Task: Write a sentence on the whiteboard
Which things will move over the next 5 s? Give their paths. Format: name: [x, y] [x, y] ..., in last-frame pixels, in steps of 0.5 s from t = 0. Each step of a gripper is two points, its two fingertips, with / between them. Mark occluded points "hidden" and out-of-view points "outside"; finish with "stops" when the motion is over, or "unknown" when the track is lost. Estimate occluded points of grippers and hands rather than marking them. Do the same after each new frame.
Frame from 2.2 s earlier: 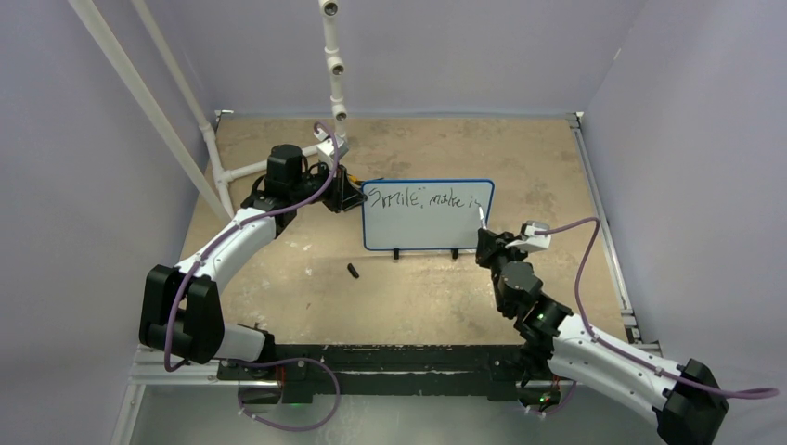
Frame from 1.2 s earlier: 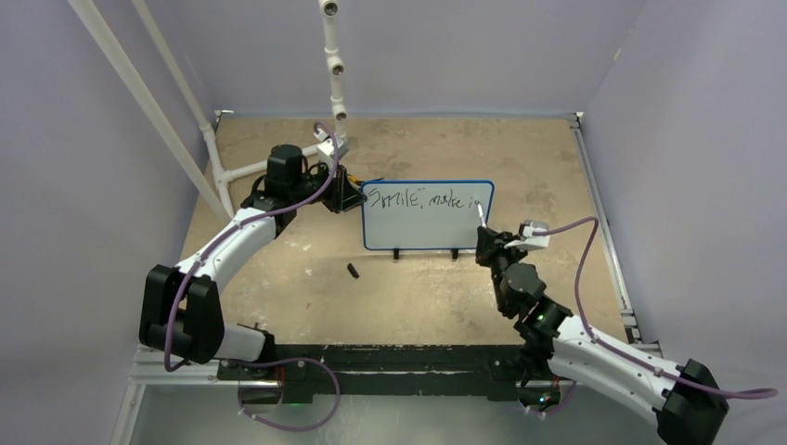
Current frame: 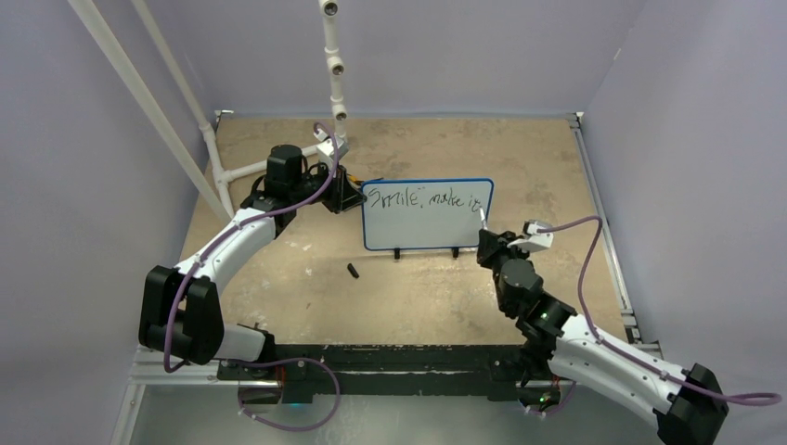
white marker: [484, 226] [475, 221] [429, 236] [408, 240] [397, 235] [393, 230] [391, 231] [389, 232] [395, 231] stops
robot's right gripper: [483, 230]/[485, 230] [473, 226]/[475, 226] [429, 240]/[431, 239] [406, 245]/[408, 244] [392, 234]/[394, 233] [391, 233]/[393, 231] [390, 231]/[391, 230] [388, 234]/[390, 233] [393, 232]/[395, 231] stops

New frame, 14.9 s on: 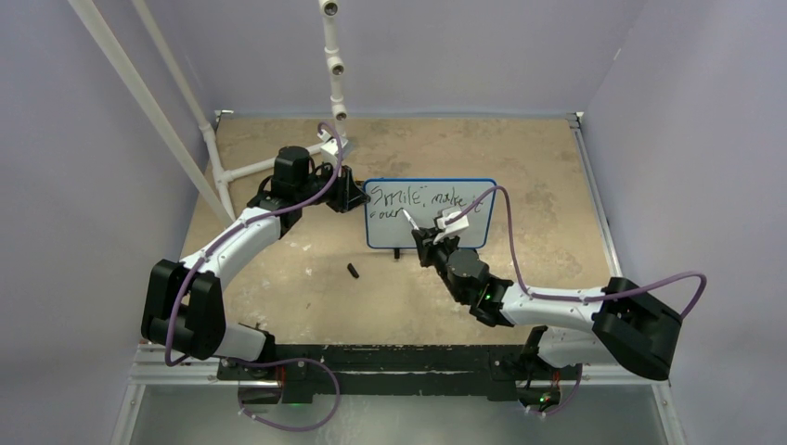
white marker: [416, 226] [416, 234] [420, 235] [419, 232] [419, 229] [421, 228] [421, 226] [420, 231] [420, 235] [424, 237] [427, 238]
robot's right gripper: [415, 228]/[417, 228] [415, 234]/[416, 234] [419, 237]/[421, 236] [419, 233]/[421, 233] [416, 232]/[418, 231] [422, 230]/[424, 230] [420, 228]/[422, 227] [419, 231]/[421, 231] [419, 237]/[421, 237] [429, 237]/[431, 236] [427, 240]/[429, 239]

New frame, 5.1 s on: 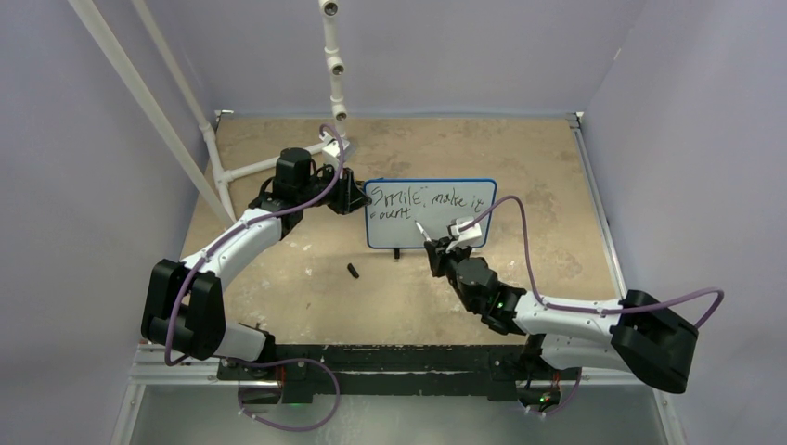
white marker: [428, 238] [428, 237] [432, 232] [440, 229] [446, 229] [445, 230] [442, 229] [425, 238] [395, 256] [389, 255] [387, 254]
black marker cap: [353, 270] [353, 270] [353, 270] [353, 270] [353, 270] hidden [352, 274] [355, 262] [360, 241] stops
robot's left gripper: [368, 197]/[371, 200] [367, 197]/[371, 199] [360, 202]/[365, 205] [350, 262]/[356, 261] [351, 267]/[358, 265] [345, 269]/[355, 266] [348, 266]/[353, 265] [347, 258]/[350, 256] [356, 233]/[358, 231] stops
robot's right gripper: [427, 241]/[429, 240] [428, 241]/[430, 241] [430, 237]/[432, 236] [441, 233]/[443, 233] [447, 232]/[448, 232] [445, 234]/[446, 233] [445, 234]/[446, 234] [427, 244]/[428, 243] [397, 261]/[398, 259] [389, 260]/[390, 259] [389, 259]/[390, 257]

